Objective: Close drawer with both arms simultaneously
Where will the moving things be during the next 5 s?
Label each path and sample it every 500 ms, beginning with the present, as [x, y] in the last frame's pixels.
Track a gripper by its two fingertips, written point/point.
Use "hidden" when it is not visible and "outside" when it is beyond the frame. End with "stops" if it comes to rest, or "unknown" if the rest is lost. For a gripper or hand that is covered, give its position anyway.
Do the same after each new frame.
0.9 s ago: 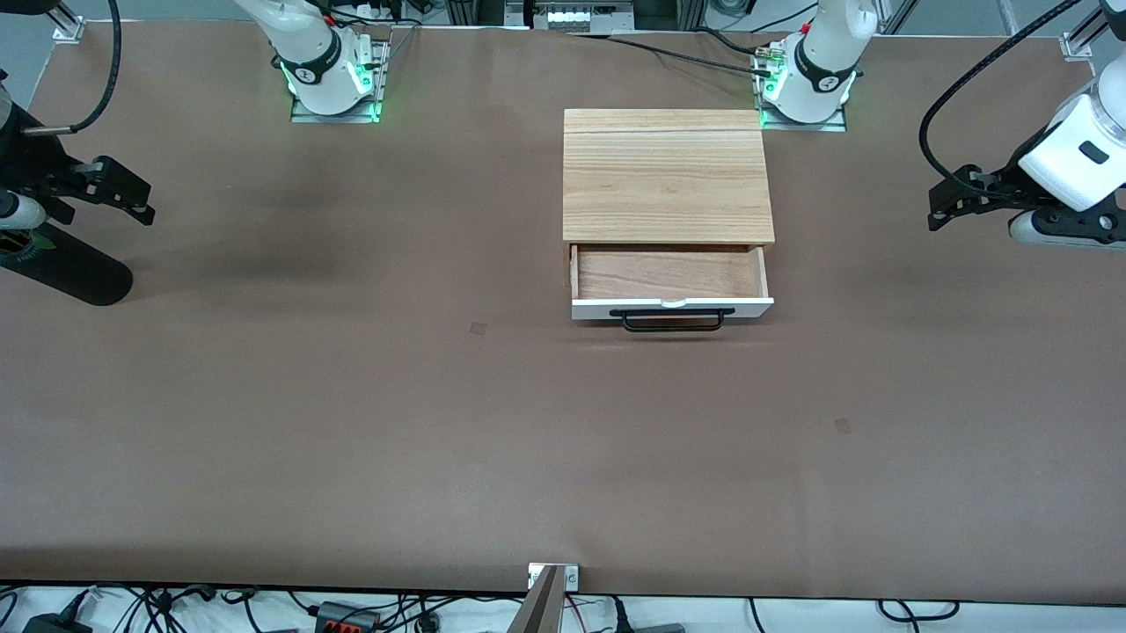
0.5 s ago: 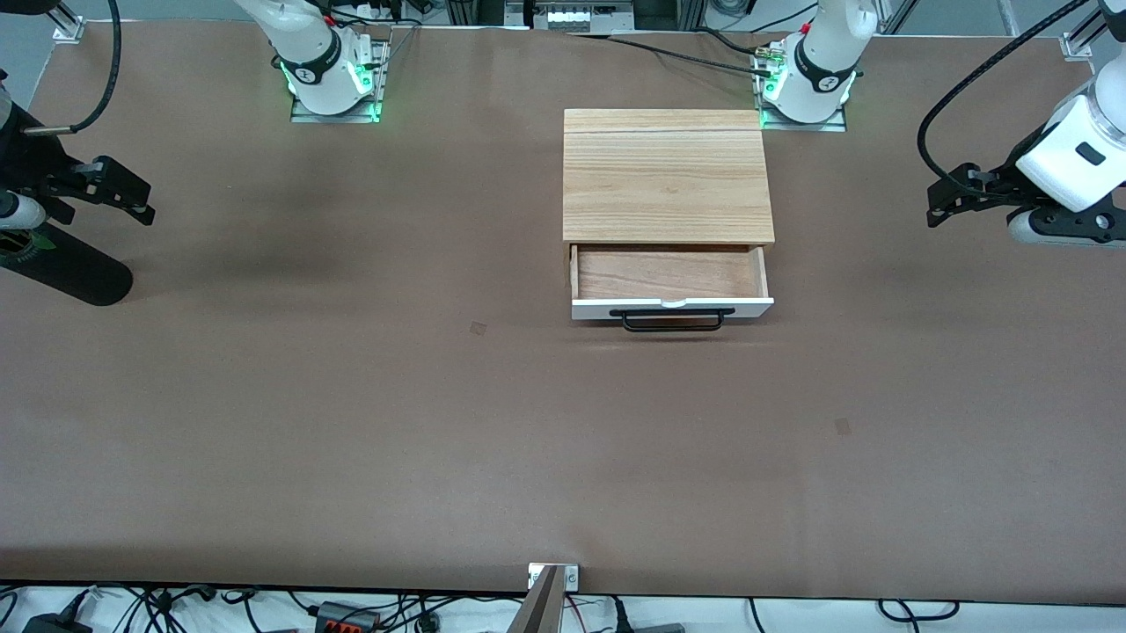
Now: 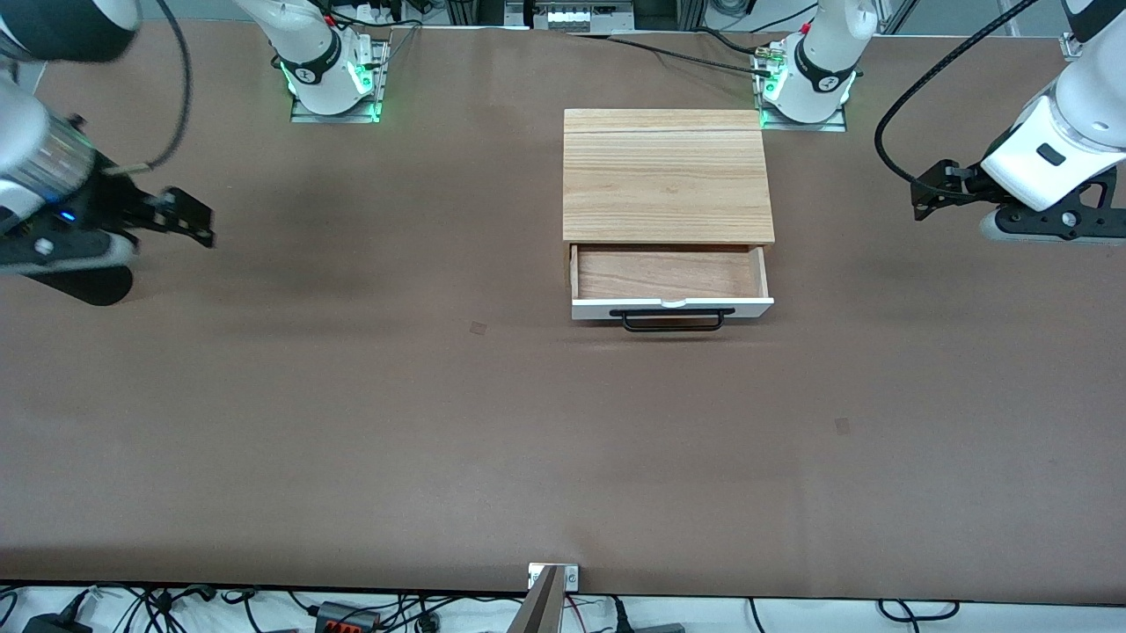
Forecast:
white-fronted wooden drawer: [670, 271] [670, 271] [670, 271] [670, 271] [670, 271] [670, 269] [669, 261] [667, 236] [667, 218] stops
robot's left gripper: [918, 214]/[992, 217] [884, 208]/[950, 215] [798, 297]/[848, 306] [736, 350]/[779, 359] [707, 332]/[745, 341] [704, 316]/[740, 327] [705, 305]/[740, 316] [703, 293]/[737, 303] [708, 273]/[741, 283] [708, 265]/[740, 274] [715, 265]/[747, 274]
robot's right gripper: [142, 249]/[210, 243] [322, 309]/[364, 301] [444, 355]/[484, 348] [513, 363]/[552, 359] [544, 336]/[583, 332] [552, 317]/[589, 316] [553, 304]/[590, 303] [550, 278]/[588, 275] [552, 256]/[590, 252] [549, 257]/[587, 253] [521, 277]/[559, 274]

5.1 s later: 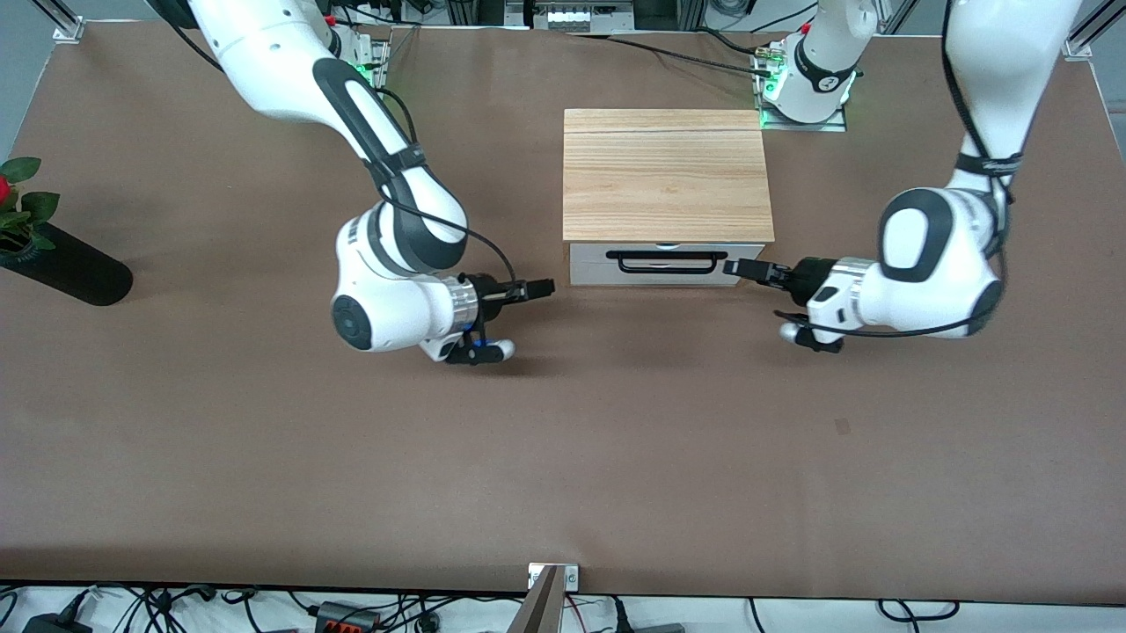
robot's left gripper: [727, 268]/[758, 278] [826, 282]/[872, 303] [914, 269]/[980, 278] [931, 258]/[998, 253] [915, 222]/[983, 219] [925, 219]/[994, 216] [926, 230]/[998, 229] [927, 231]/[998, 231] stops
robot's right gripper: [508, 293]/[547, 287] [413, 334]/[462, 329] [202, 298]/[260, 308] [97, 280]/[162, 277] [49, 279]/[117, 272] outside/[59, 267] outside/[64, 250] [9, 238]/[82, 223] [28, 228]/[101, 209] [53, 233]/[123, 210] [46, 233]/[117, 211]

